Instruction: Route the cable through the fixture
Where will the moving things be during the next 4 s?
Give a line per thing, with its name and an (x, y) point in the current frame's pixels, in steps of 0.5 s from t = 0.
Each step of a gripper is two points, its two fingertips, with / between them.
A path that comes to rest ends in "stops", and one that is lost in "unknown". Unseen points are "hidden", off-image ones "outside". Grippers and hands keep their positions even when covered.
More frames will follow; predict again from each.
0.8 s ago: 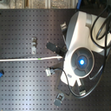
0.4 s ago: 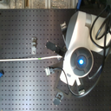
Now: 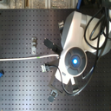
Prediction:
white cable: (56, 55) (56, 53) (56, 52) (56, 50) (57, 50) stops
robot's right gripper: (66, 59)/(67, 57) (64, 56)/(65, 55) (64, 51)/(65, 50) (60, 50)/(61, 49) (61, 49)/(61, 48) (59, 49)/(59, 49) (59, 50)/(60, 49) (59, 49)/(60, 48) (59, 48)/(60, 48)

